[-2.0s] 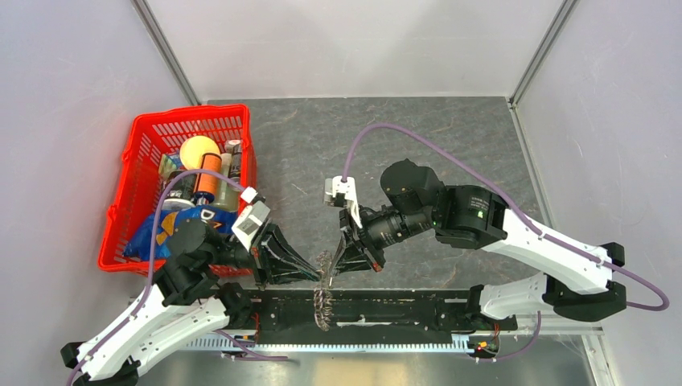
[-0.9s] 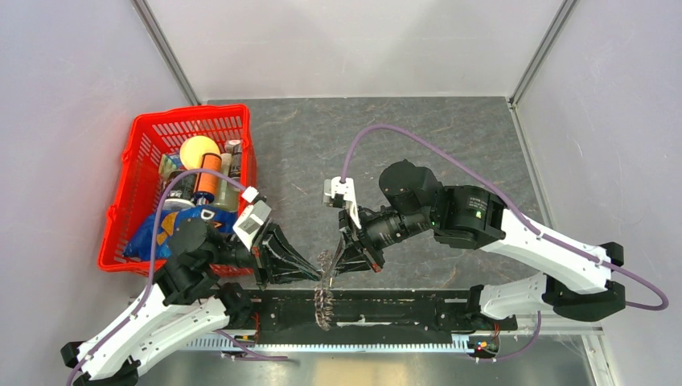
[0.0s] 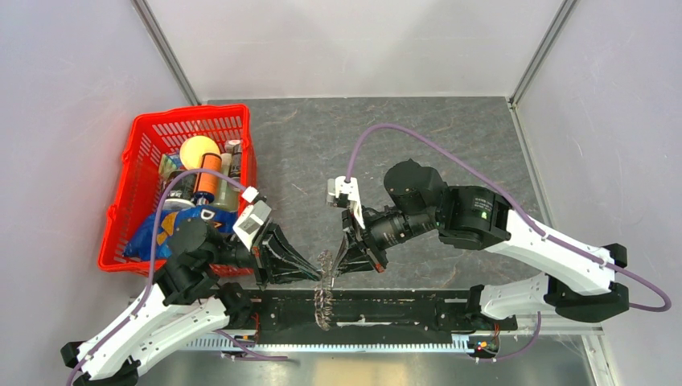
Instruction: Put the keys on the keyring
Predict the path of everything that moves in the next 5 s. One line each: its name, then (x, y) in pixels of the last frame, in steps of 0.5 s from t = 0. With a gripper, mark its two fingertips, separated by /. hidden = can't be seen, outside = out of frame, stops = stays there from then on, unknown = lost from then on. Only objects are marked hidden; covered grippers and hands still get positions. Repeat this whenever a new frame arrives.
large metal keyring with loops: (324, 290) (324, 290) (324, 290) (328, 289) (332, 287) (334, 287) stops
small silver key: (332, 280) (332, 280) (329, 279) (336, 274) (343, 268) stops
robot's left gripper: (322, 274)/(322, 274) (322, 274)/(322, 274) (322, 274)/(322, 274) (320, 278)/(320, 278) (328, 274)/(328, 274) (335, 268)/(335, 268) stops
robot's right gripper: (332, 272)/(332, 272) (332, 272)/(332, 272) (329, 270)/(329, 270) (336, 267)/(336, 267) (344, 260)/(344, 260) (351, 259)/(351, 259) (354, 262)/(354, 262) (348, 261)/(348, 261) stops

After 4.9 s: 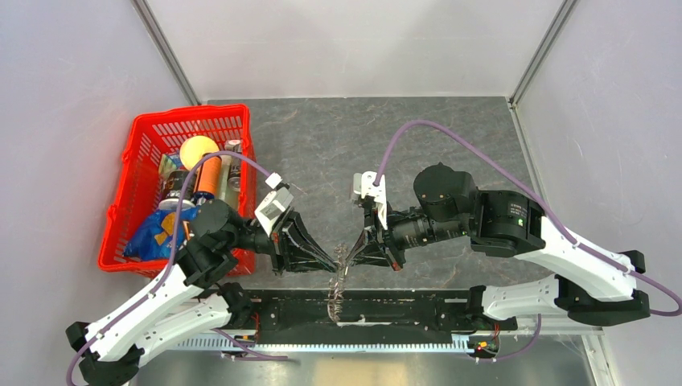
small silver key: (346, 270) (346, 270) (345, 271) (340, 277) (340, 277) (339, 277) (340, 277) (341, 276) (342, 276) (339, 277) (336, 279)
robot's right gripper: (347, 261)/(347, 261) (347, 261)/(347, 261) (346, 262)/(346, 262) (340, 266)/(340, 266) (340, 266)/(340, 266) (337, 265)/(337, 265) (334, 263)/(334, 263) (333, 260)/(333, 260) (329, 260)/(329, 260) (337, 267)/(337, 267) (336, 275)/(336, 275)

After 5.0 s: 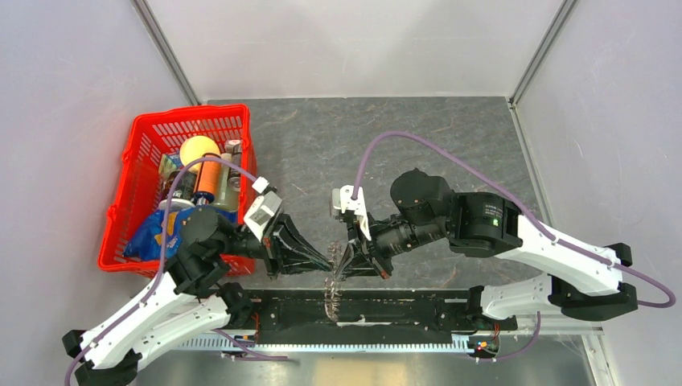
large metal keyring with loops: (332, 282) (331, 282) (325, 284) (324, 283) (325, 283) (325, 283) (325, 288) (329, 299) (323, 298) (316, 295) (314, 294)
small silver key: (336, 279) (335, 278) (329, 280) (330, 279) (330, 278) (331, 277) (333, 281) (337, 288) (330, 290) (325, 290) (322, 290)
robot's left gripper: (333, 264)/(333, 264) (330, 263)/(330, 263) (323, 266)/(323, 266) (321, 266)/(321, 266) (323, 265)/(323, 265) (323, 262)/(323, 262) (323, 261)/(322, 266) (322, 264)/(319, 273) (321, 269)/(318, 278) (320, 276)/(320, 276) (315, 275)/(315, 275)
robot's right gripper: (336, 275)/(336, 275) (337, 274)/(337, 273) (342, 264)/(342, 254) (325, 267)/(325, 255) (325, 265)/(325, 259) (325, 263)/(325, 263) (327, 267)/(327, 267) (330, 279)/(330, 279) (325, 281)/(325, 281) (321, 278)/(321, 278) (317, 278)/(317, 275)

